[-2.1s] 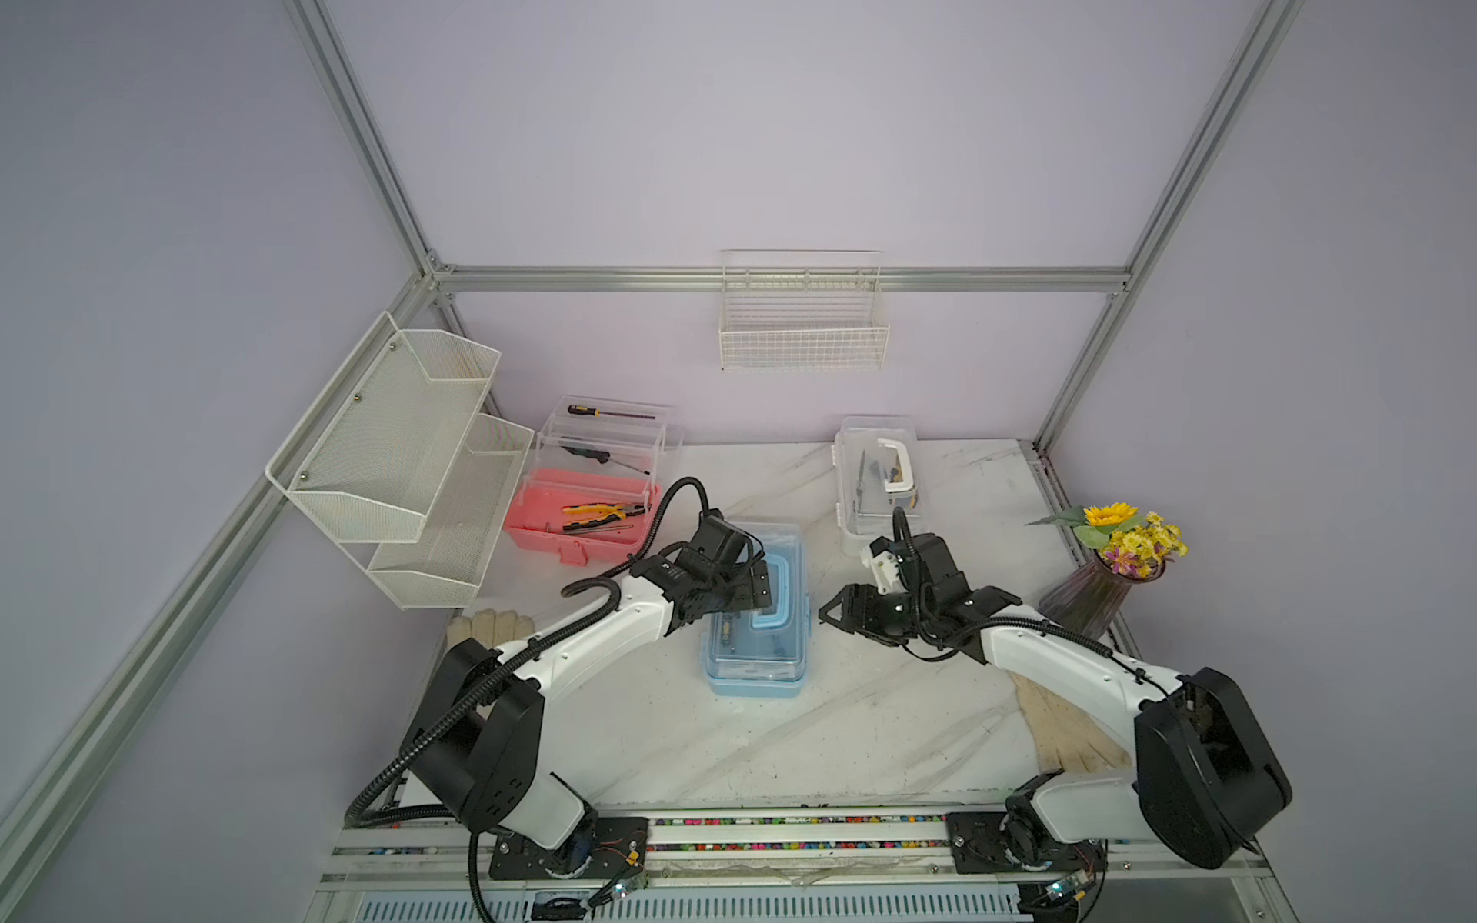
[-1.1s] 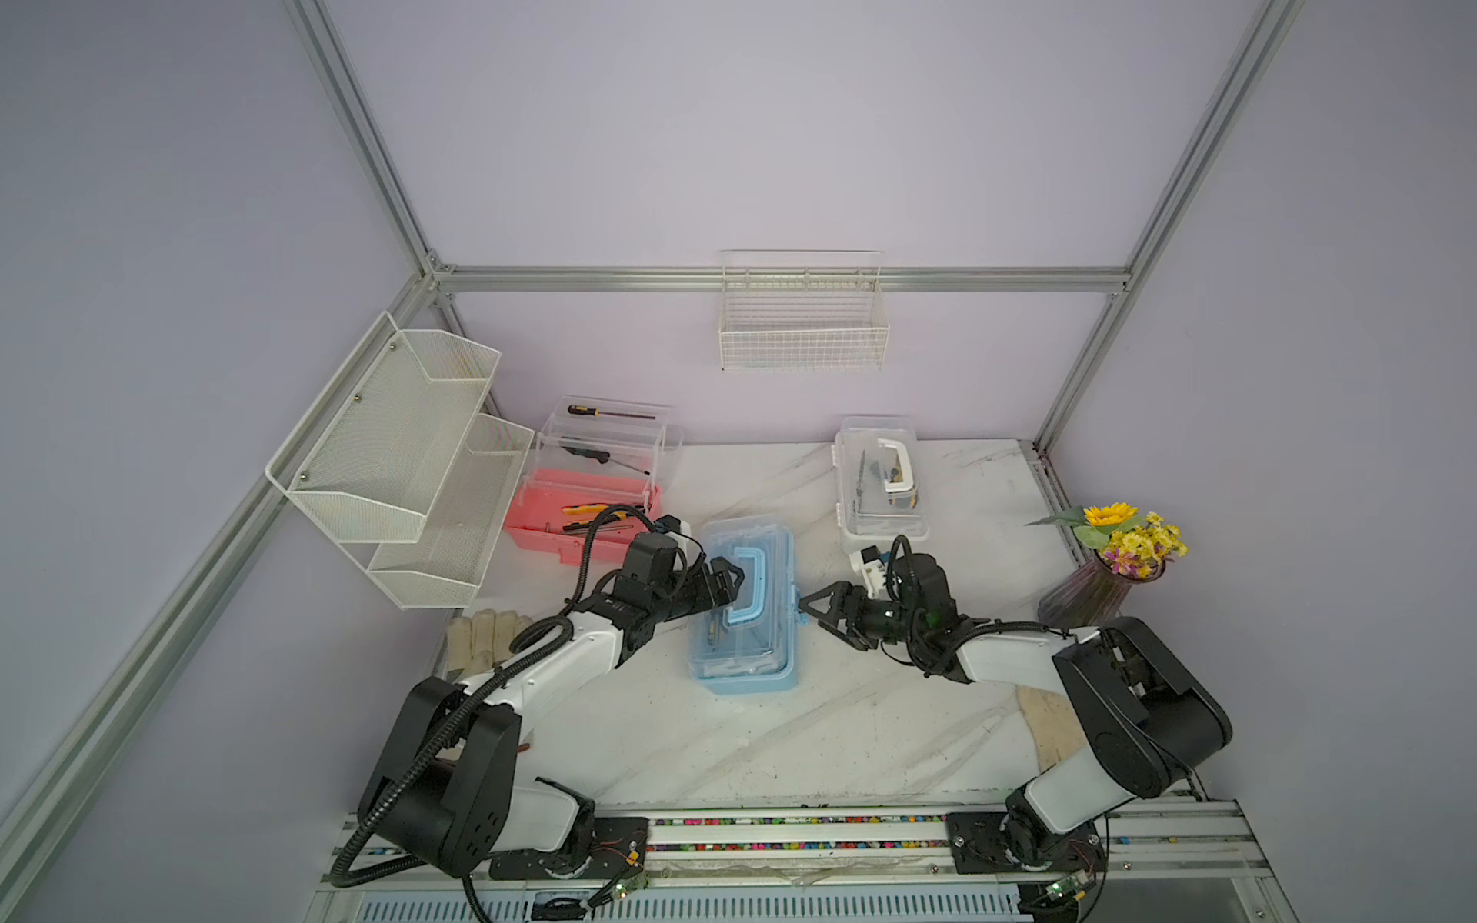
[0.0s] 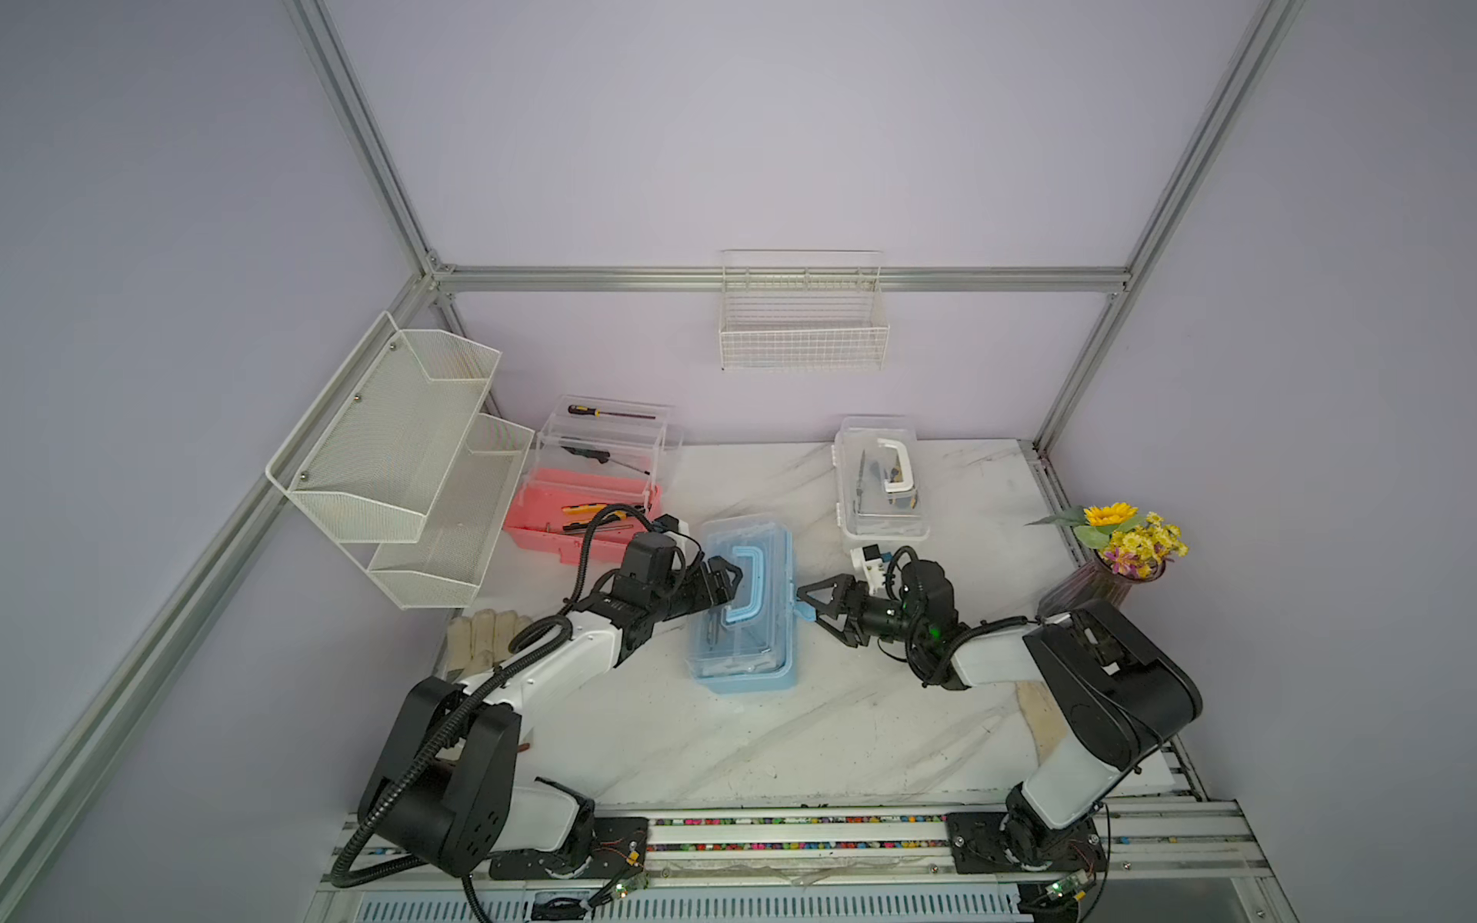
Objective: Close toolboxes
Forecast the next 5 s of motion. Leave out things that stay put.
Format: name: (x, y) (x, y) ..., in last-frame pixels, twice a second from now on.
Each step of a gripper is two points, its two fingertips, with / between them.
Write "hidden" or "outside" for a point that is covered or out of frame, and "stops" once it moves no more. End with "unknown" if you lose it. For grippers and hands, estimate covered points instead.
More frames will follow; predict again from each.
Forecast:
robot's left gripper: (701, 589)/(739, 575) (708, 589)/(750, 577) (712, 595)/(761, 580) (710, 604)/(761, 589) (711, 607)/(763, 593) (711, 610)/(764, 596) (712, 613)/(765, 600) (713, 613)/(765, 600) (716, 611)/(770, 597) (717, 609)/(771, 595) (731, 609)/(786, 597)
robot's right gripper: (798, 593)/(810, 615) (795, 585)/(812, 603) (799, 589)/(817, 605) (804, 589)/(817, 601) (807, 593)/(816, 601) (805, 595)/(813, 602) (803, 589)/(812, 594) (802, 592)/(810, 595) (801, 605)/(809, 607) (801, 602)/(809, 605) (831, 583)/(842, 589)

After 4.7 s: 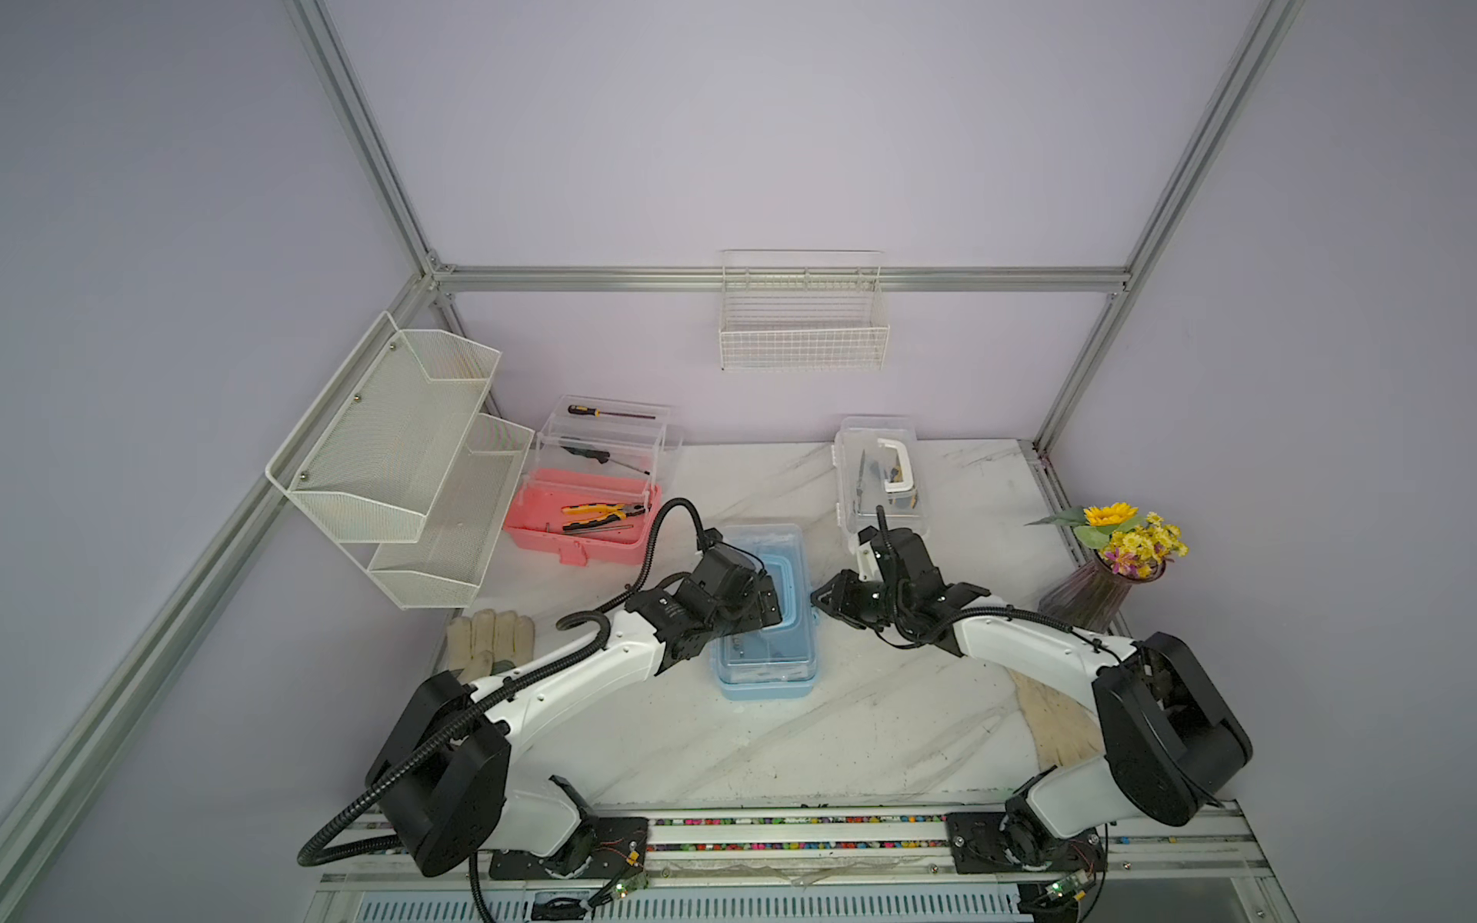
blue toolbox with clear lid: (762, 614) (773, 614) (774, 614) (775, 613) (769, 610) (775, 615) (780, 618) (779, 617) (769, 600) (773, 536) (780, 500)
robot's left gripper: (722, 609)/(777, 596) (731, 610)/(786, 598) (733, 609)/(788, 599) (734, 603)/(789, 593) (732, 592)/(784, 581) (735, 587)/(788, 575) (736, 569)/(791, 562) (683, 558)/(739, 547) (667, 564)/(723, 552) (662, 571)/(718, 558) (648, 576)/(705, 562)
robot's right gripper: (810, 598)/(821, 603) (839, 595)/(849, 599) (831, 607)/(839, 611) (827, 606)/(835, 610) (815, 616)/(822, 620) (828, 605)/(848, 612) (815, 593)/(859, 600) (795, 606)/(830, 611) (791, 584)/(817, 587) (796, 509)/(819, 513) (799, 476)/(821, 477)

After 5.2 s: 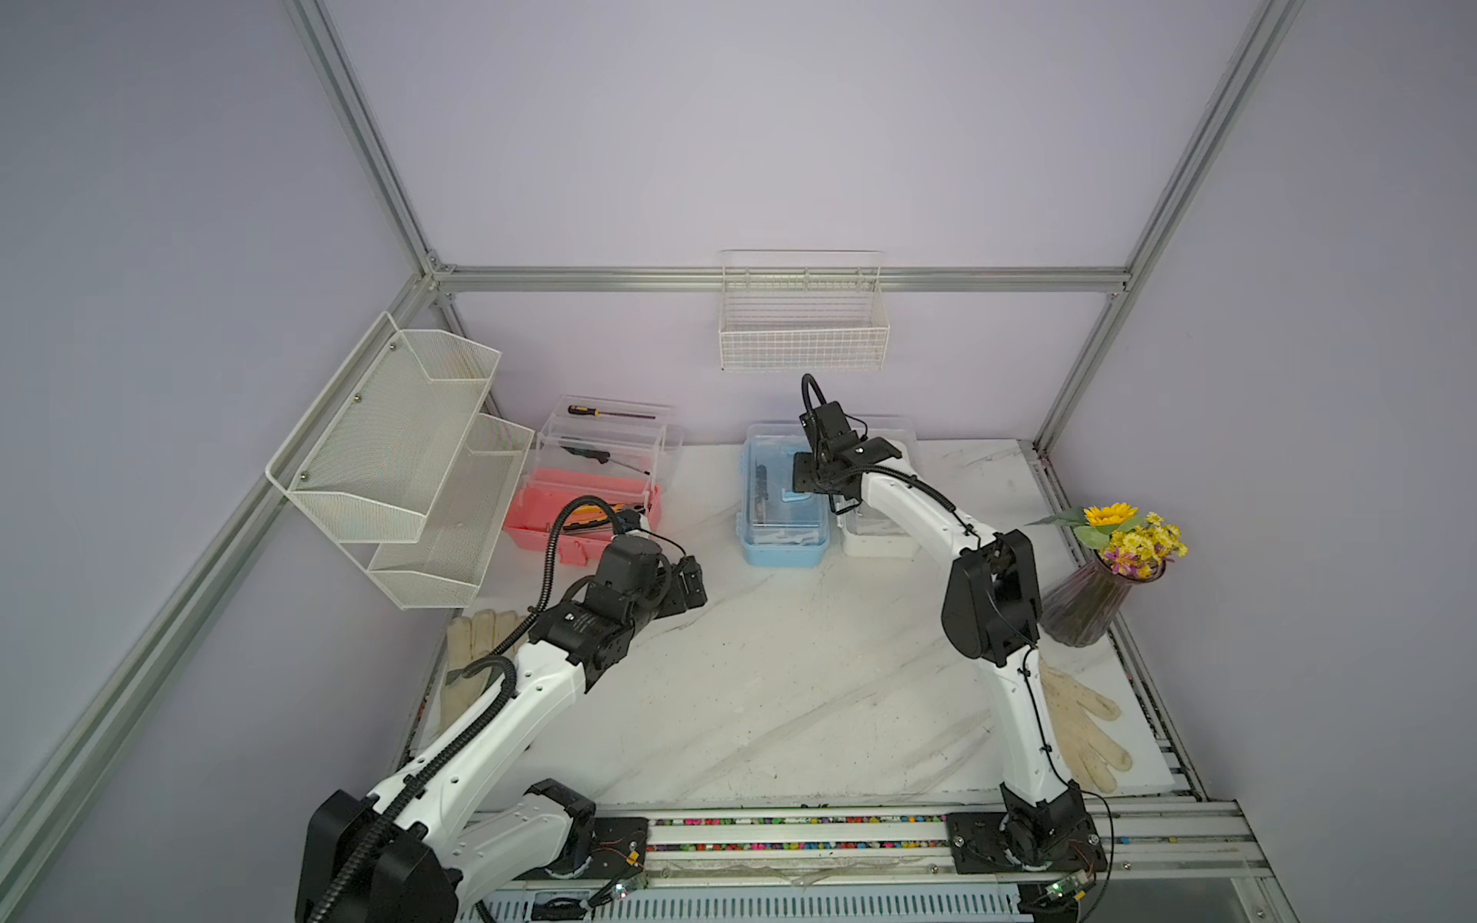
pink toolbox with clear lid: (588, 491) (588, 491) (588, 491) (589, 492) (604, 506) (640, 540) (675, 571) (683, 577) (683, 577) (691, 592) (704, 617)
robot's left gripper: (642, 582)/(699, 568) (613, 547)/(670, 535) (612, 524)/(649, 520) (632, 531)/(654, 529) (659, 546)/(673, 544) (712, 584)/(727, 582) (772, 604)/(790, 603) (677, 554)/(733, 544) (600, 615)/(645, 598) (640, 645)/(675, 634) (713, 668)/(750, 658)
robot's right gripper: (798, 473)/(832, 475) (817, 476)/(864, 480) (832, 568)/(873, 573) (835, 578)/(875, 584) (838, 588)/(878, 594) (843, 591)/(884, 596) (851, 587)/(892, 594) (853, 589)/(894, 596) (850, 592)/(890, 599) (849, 593)/(889, 601) (809, 616)/(849, 621)

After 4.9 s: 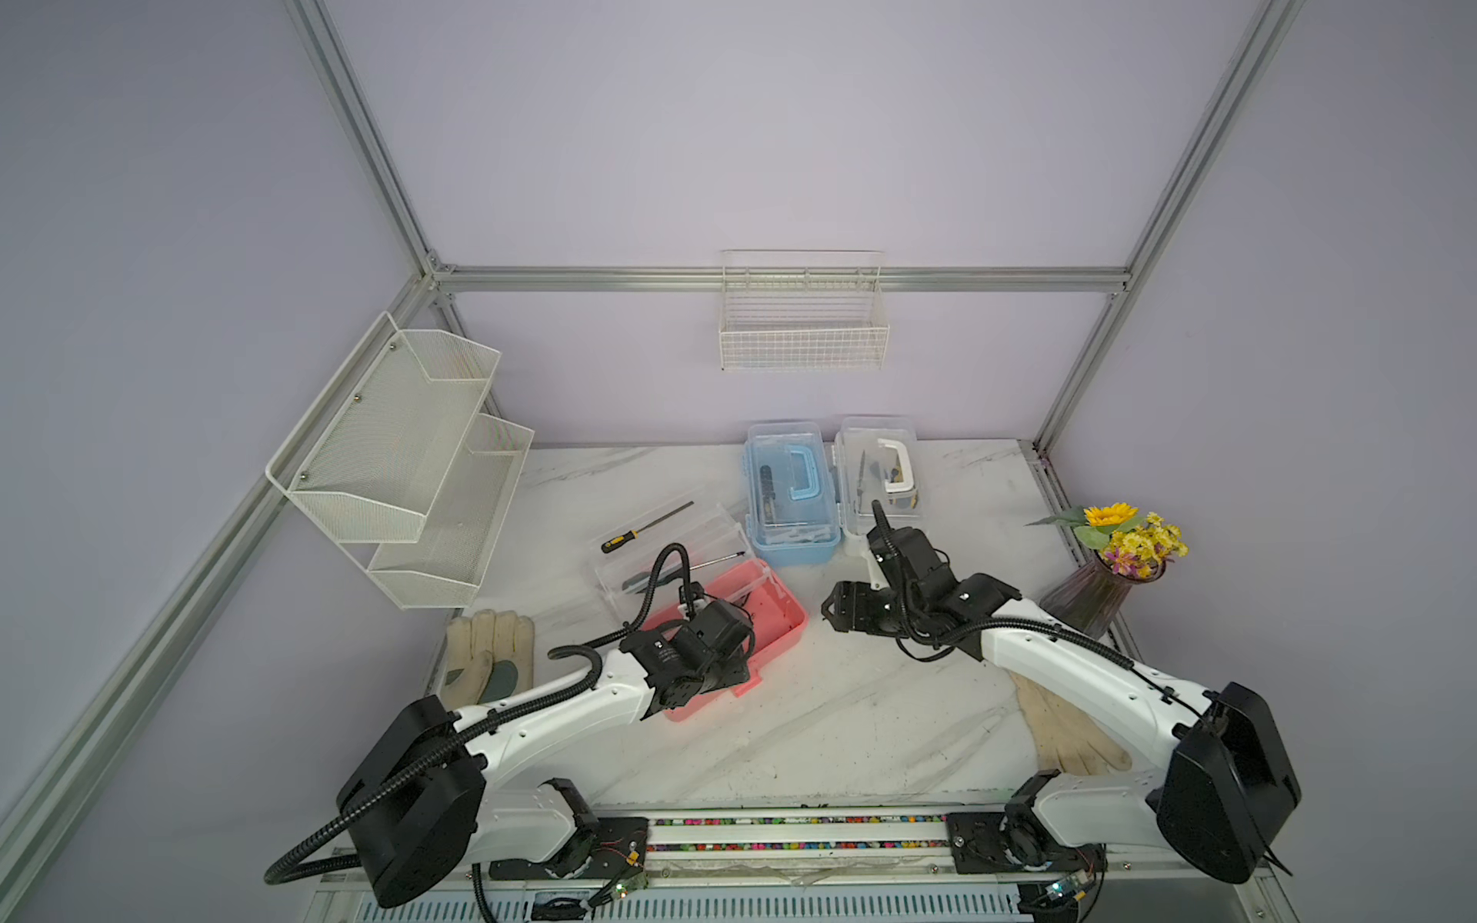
pink toolbox with clear lid: (704, 616) (702, 621) (702, 619) (704, 616) (706, 616) (706, 616) (717, 615) (739, 614) (742, 614) (752, 615) (769, 618)
robot's left gripper: (709, 665)/(742, 656) (668, 642)/(727, 626) (611, 613)/(673, 593) (600, 594)/(664, 577) (590, 587)/(653, 568) (592, 585)/(655, 566) (578, 583)/(641, 561) (576, 583)/(638, 561) (547, 613)/(599, 578) (559, 615)/(611, 581) (619, 657)/(656, 627)
robot's right gripper: (822, 609)/(862, 614) (768, 642)/(807, 647) (755, 649)/(789, 652) (805, 592)/(828, 596) (781, 609)/(824, 608) (776, 630)/(811, 628) (822, 592)/(846, 592) (832, 561)/(867, 560) (818, 623)/(857, 624) (844, 613)/(865, 615) (848, 606)/(868, 608)

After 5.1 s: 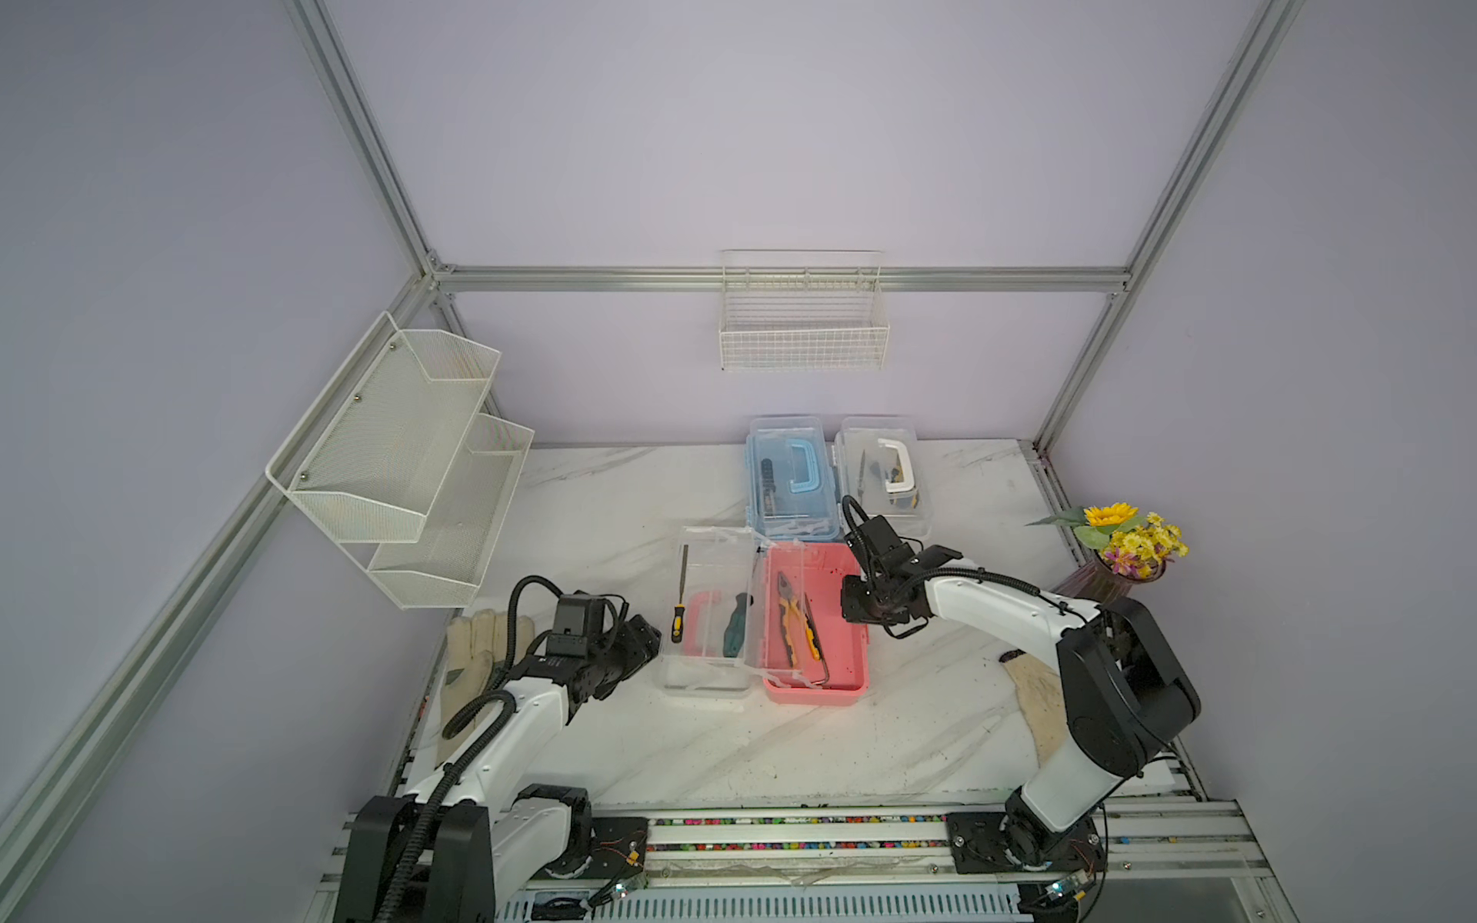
pink toolbox with clear lid: (773, 618) (778, 618) (777, 617) (769, 619) (761, 624) (766, 628) (771, 631) (761, 629) stops
robot's left gripper: (626, 664)/(661, 634) (645, 656)/(671, 634) (668, 644)/(674, 641) (657, 641)/(661, 639) (643, 630)/(648, 630) (665, 598)/(669, 598) (702, 583)/(706, 584) (769, 571)/(826, 590) (631, 548)/(687, 540) (553, 640)/(599, 603) (598, 658)/(629, 627)
robot's right gripper: (847, 607)/(867, 609) (848, 609)/(868, 611) (849, 620)/(867, 622) (843, 623)/(855, 624) (829, 631)/(838, 631) (812, 632)/(825, 632) (800, 645)/(829, 645) (814, 635)/(844, 636) stops

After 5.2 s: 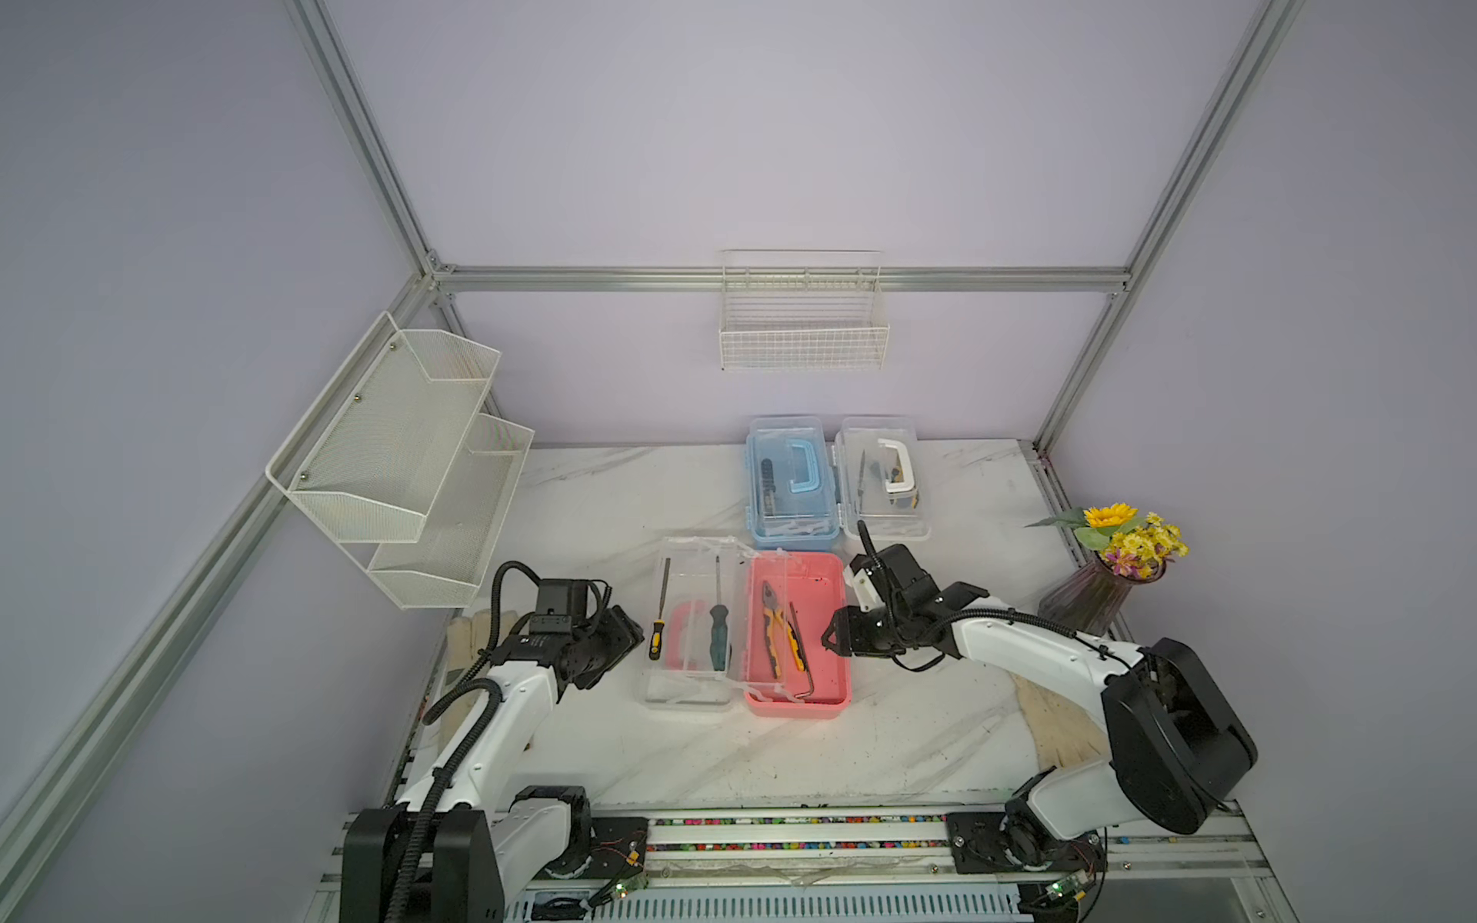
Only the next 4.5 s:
pink toolbox with clear lid: (752, 628) (757, 628) (759, 628) (768, 627) (779, 626) stops
robot's left gripper: (612, 657)/(642, 629) (639, 647)/(651, 637) (648, 639)/(652, 637) (648, 627)/(651, 627) (696, 582)/(698, 583) (789, 575)/(792, 576) (835, 585)/(868, 590) (742, 544)/(807, 546) (742, 571)/(802, 580) (736, 586)/(794, 593)
robot's right gripper: (822, 641)/(847, 643) (824, 637)/(850, 639) (826, 637)/(850, 638) (829, 630)/(849, 631) (832, 631)/(853, 632) (826, 632)/(847, 633) (825, 630)/(852, 633) (844, 625)/(876, 629) (864, 611)/(900, 619) (860, 622)/(892, 632)

